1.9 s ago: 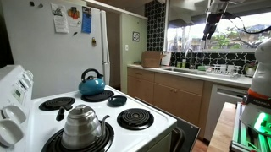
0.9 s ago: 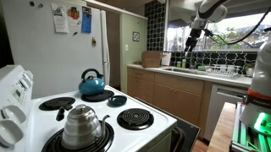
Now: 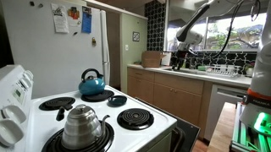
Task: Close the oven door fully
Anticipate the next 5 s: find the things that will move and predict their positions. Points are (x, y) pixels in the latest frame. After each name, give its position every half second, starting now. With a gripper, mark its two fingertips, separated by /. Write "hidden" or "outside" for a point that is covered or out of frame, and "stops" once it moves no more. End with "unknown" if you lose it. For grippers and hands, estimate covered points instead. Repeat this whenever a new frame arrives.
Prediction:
gripper: (178, 70)/(173, 70) (178, 69)/(173, 69) (176, 70)/(172, 69) (170, 77)/(165, 76) (166, 84)/(163, 83) (166, 90)/(162, 89) (165, 92)/(162, 91) (165, 94)/(161, 93) (162, 100)/(160, 100) (160, 104)/(160, 104) (161, 107)/(161, 107)

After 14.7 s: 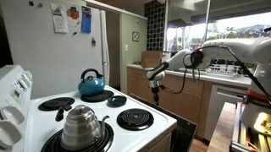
oven door: (161, 131) (160, 131) (158, 130) (157, 130) stops
gripper: (158, 106)/(158, 106) (155, 104)/(155, 104) (153, 103)/(153, 103) (148, 102)/(148, 102) (143, 100)/(143, 100) (148, 100)/(148, 100) (154, 100)/(154, 100) (154, 103)/(154, 103) (152, 105)/(152, 105) (151, 107)/(151, 107) (150, 106)/(150, 106)

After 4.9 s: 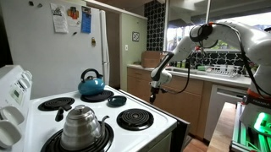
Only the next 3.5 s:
oven door: (155, 130) (153, 130) (146, 133) stops
gripper: (151, 106)/(150, 106) (149, 106)/(149, 106) (142, 107)/(142, 107) (139, 107)/(139, 107) (145, 100)/(144, 100) (155, 94)/(152, 96) (164, 81)/(160, 83) (167, 72)/(165, 75)

